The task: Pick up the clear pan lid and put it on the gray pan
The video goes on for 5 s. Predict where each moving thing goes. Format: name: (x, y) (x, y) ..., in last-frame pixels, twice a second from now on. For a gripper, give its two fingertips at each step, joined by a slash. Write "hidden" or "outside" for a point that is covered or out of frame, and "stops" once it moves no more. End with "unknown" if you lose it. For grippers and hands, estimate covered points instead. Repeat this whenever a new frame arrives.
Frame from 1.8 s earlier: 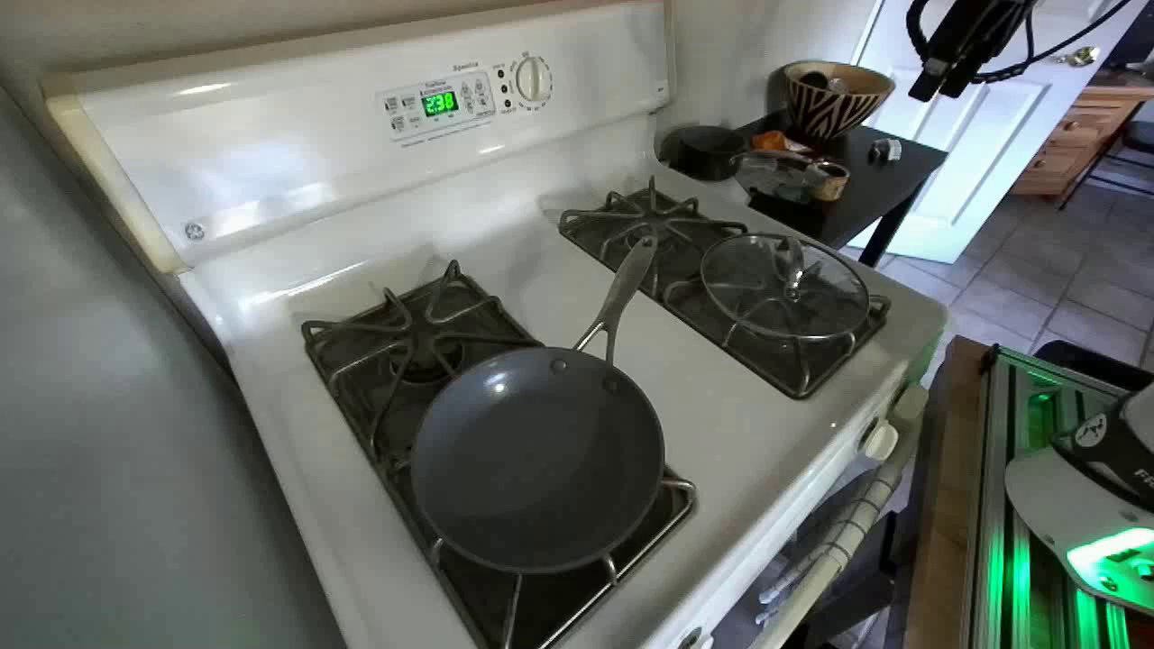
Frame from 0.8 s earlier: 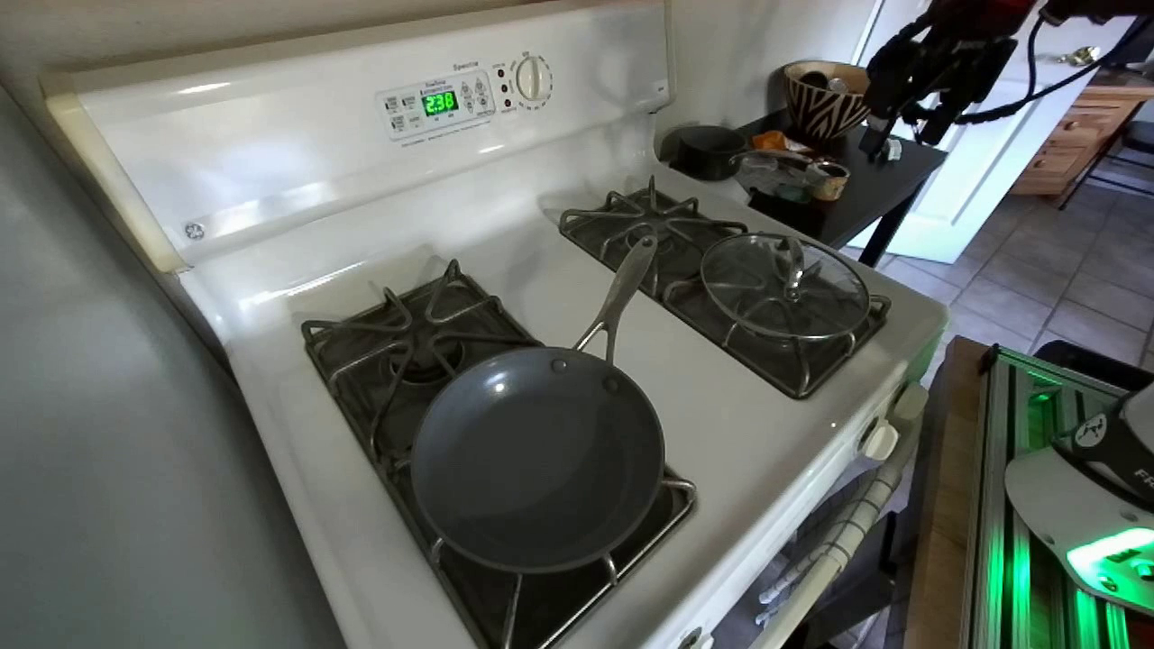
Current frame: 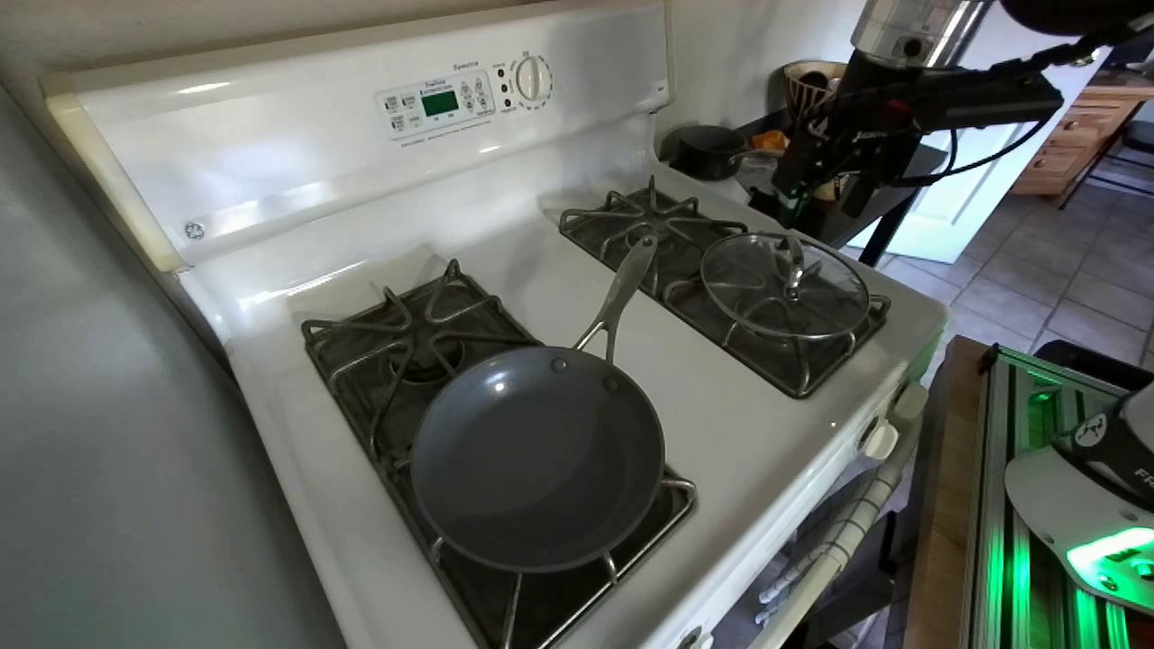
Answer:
clear glass pan lid: (784, 285) (784, 285) (784, 285) (784, 285) (784, 285) (779, 285) (772, 284) (768, 283) (765, 281) (763, 266) (771, 239)
gripper: (847, 213)/(787, 225) (823, 238)/(764, 248) (819, 260)/(765, 270) (811, 265)/(767, 272) (804, 261)/(766, 266) (788, 256)/(764, 259) (786, 256)/(760, 259) (776, 258)/(769, 258) (773, 258)/(767, 258) (767, 239)/(761, 239) (784, 201)/(777, 202)

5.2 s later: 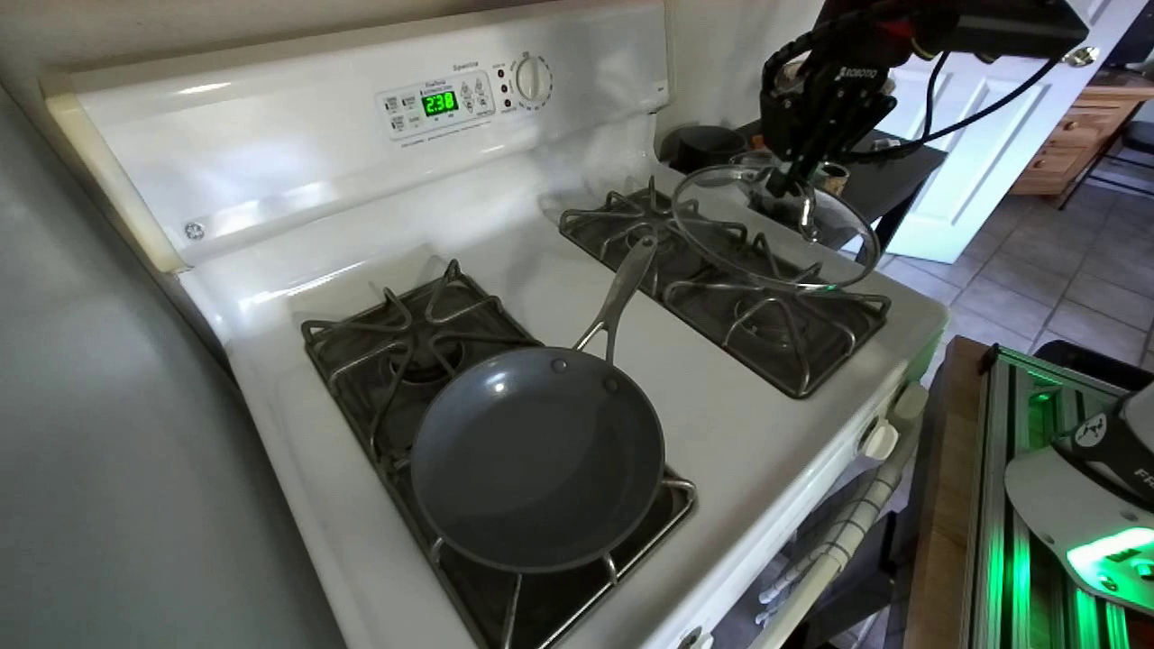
clear glass pan lid: (775, 227) (762, 226) (719, 240) (635, 278) (590, 338) (593, 373) (563, 422) (541, 446) (533, 443) (534, 447) (537, 453)
gripper: (786, 191)/(779, 192) (786, 194)/(779, 195) (742, 181)/(735, 183) (648, 224)/(640, 229) (600, 276)/(592, 282) (602, 322)/(594, 328) (570, 368)/(563, 374) (550, 392)/(542, 399) (541, 389)/(533, 396) (540, 398)/(533, 405) (540, 404)/(533, 411)

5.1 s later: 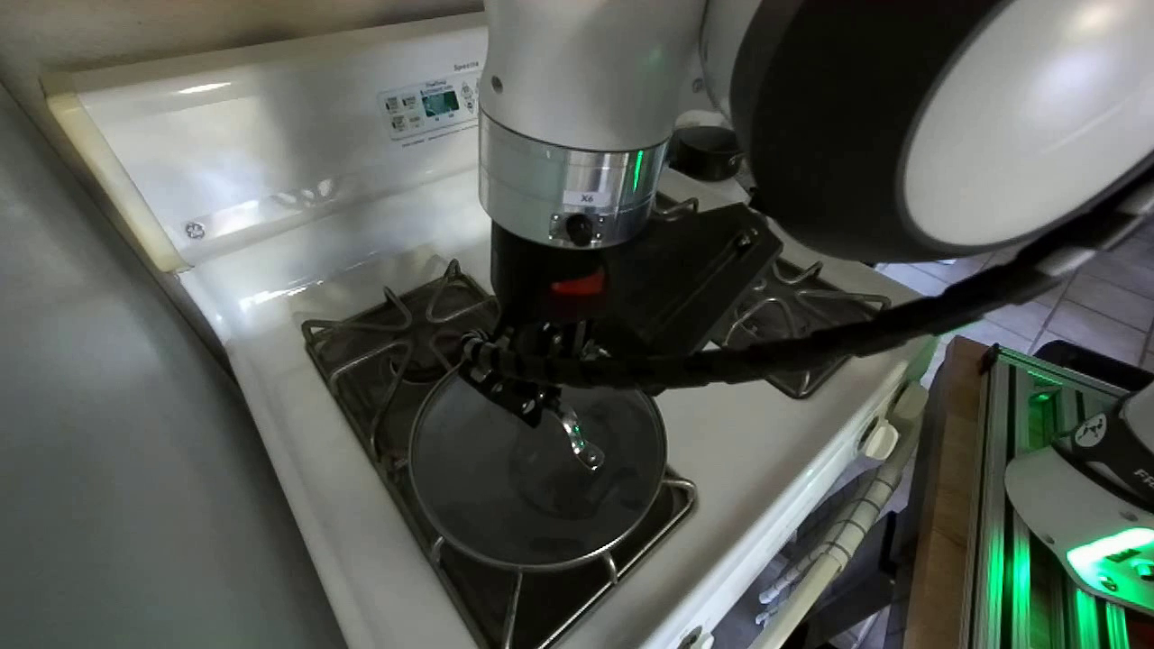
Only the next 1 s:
gripper: (540, 404)/(533, 411) (538, 371)/(489, 413) (560, 301)/(475, 365)

